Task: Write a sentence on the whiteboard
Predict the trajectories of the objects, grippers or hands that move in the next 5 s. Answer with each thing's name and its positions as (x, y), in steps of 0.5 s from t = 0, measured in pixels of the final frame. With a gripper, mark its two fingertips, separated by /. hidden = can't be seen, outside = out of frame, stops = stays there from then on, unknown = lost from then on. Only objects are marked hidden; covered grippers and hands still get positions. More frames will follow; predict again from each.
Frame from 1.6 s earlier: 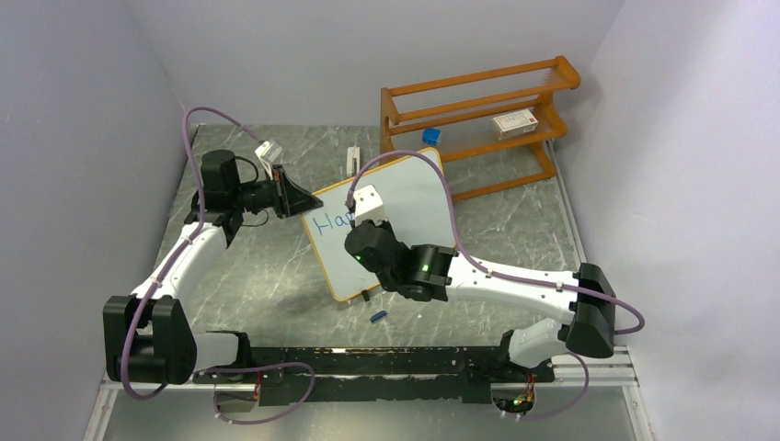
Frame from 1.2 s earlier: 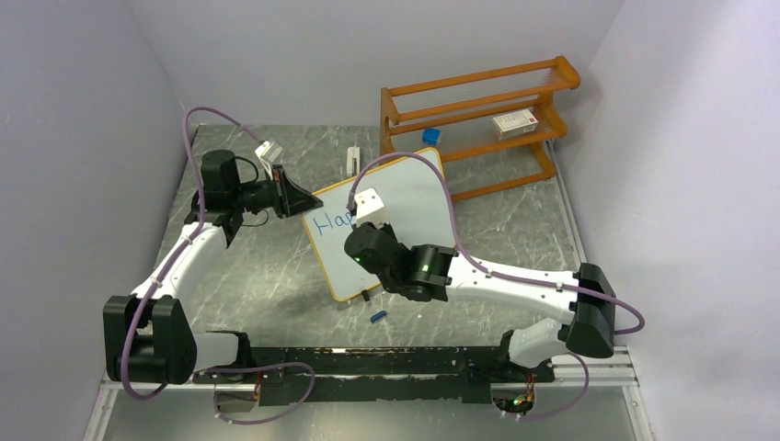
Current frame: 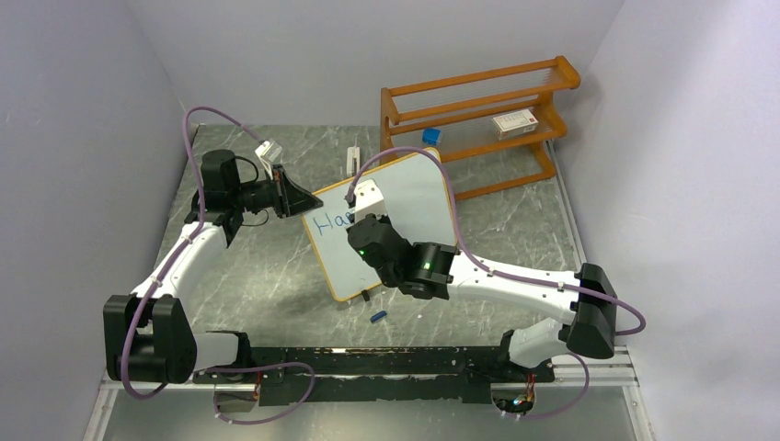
robot's right gripper: (362, 225)/(365, 223) (363, 223)/(366, 222) (368, 226)/(371, 225) (366, 230)/(369, 229) (370, 227)/(373, 226) (370, 223)/(373, 222) stops

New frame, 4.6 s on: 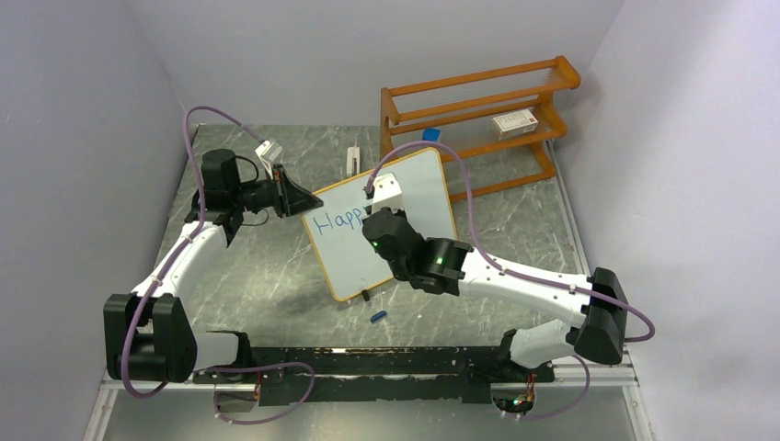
white marker with blue tip: (370, 203) (369, 206) (369, 209) (370, 211) (371, 212) (377, 211) (383, 209) (383, 208) (386, 208) (391, 207) (394, 206)
robot's right gripper: (377, 218)/(380, 217) (376, 222)/(379, 221) (377, 228)/(380, 226) (376, 233)/(378, 232) (377, 232)/(380, 231) (387, 221)/(389, 220) (384, 218)/(386, 217) (384, 217)/(387, 216) (387, 217)/(390, 216) (395, 214)/(398, 213) (396, 215)/(399, 214)

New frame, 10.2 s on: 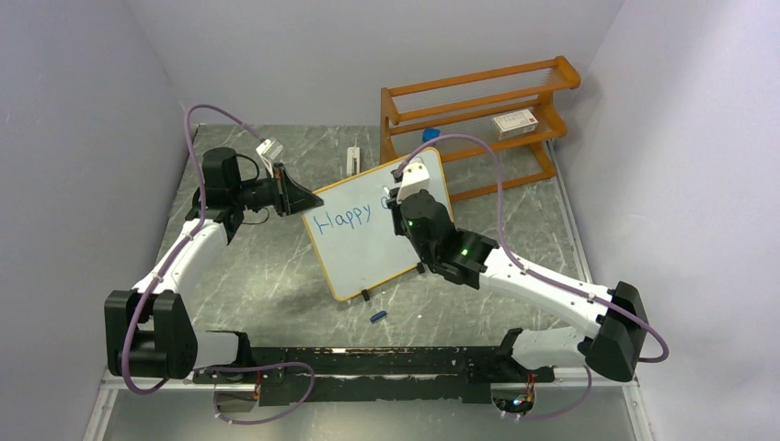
white marker with blue tip: (394, 192) (394, 197) (397, 203) (402, 207) (405, 200) stops
robot's right gripper: (394, 201)/(397, 200) (395, 208)/(398, 207) (399, 216)/(402, 215) (405, 219)/(408, 218) (407, 209)/(409, 208) (405, 207)/(408, 206) (402, 209)/(405, 208) (402, 216)/(405, 215) (408, 216)/(410, 215) (407, 209)/(409, 208) (406, 209)/(409, 209)

